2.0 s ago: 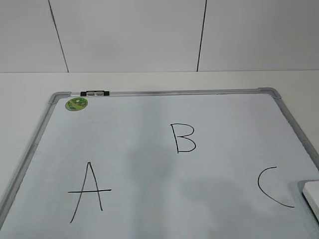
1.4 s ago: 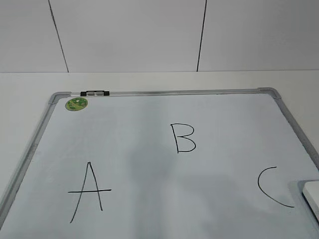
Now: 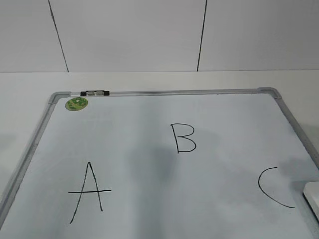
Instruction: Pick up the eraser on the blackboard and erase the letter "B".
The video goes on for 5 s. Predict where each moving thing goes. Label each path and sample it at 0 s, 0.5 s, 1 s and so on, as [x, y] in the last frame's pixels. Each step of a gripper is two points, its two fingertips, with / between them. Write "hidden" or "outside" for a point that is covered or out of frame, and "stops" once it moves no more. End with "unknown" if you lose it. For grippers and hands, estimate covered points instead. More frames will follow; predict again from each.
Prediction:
robot's left gripper: outside outside [14, 125]/[26, 125] [26, 138]/[38, 138] [32, 138]/[43, 138] [41, 141]/[50, 141] [43, 140]/[46, 141] stops
robot's right gripper: outside outside outside outside outside outside outside [194, 78]/outside outside outside outside

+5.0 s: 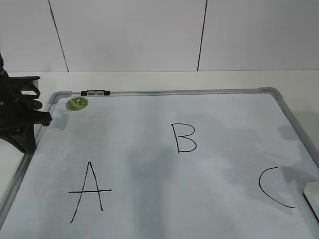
white eraser: [317, 203] [317, 203] [317, 203] [318, 203] [318, 199] [314, 166] [274, 132] [212, 129] [193, 137] [174, 146] [174, 145]
robot's right gripper: outside outside outside outside outside [318, 184]/outside [251, 132]/[280, 129] [196, 131]/[218, 126] [192, 135]/[214, 129] [151, 156]/[174, 145] [154, 154]/[177, 144]

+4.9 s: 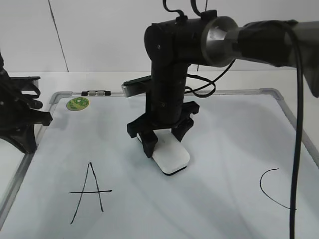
white eraser: [164, 150] [205, 129] [217, 124] [230, 90] [275, 109] [305, 124] [302, 130] [298, 137] [296, 140] stops
robot's right gripper: [150, 157]/[173, 146] [192, 132]/[215, 127] [201, 124]/[224, 121] [211, 89]/[236, 86] [271, 107]/[300, 107] [285, 126]/[312, 126] [284, 135]/[310, 134] [283, 141]/[309, 139] [283, 143]/[309, 142] [281, 145]/[309, 144] [280, 130]/[310, 128]

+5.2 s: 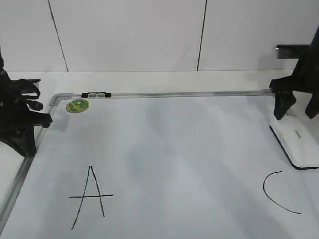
robot's left gripper: [43, 145]/[44, 145] [41, 145]/[44, 145] [31, 137]/[44, 138] [13, 88]/[27, 89] outside outside stops
robot's right gripper: [279, 118]/[308, 116] [287, 78]/[316, 79] [312, 37]/outside outside outside outside stops

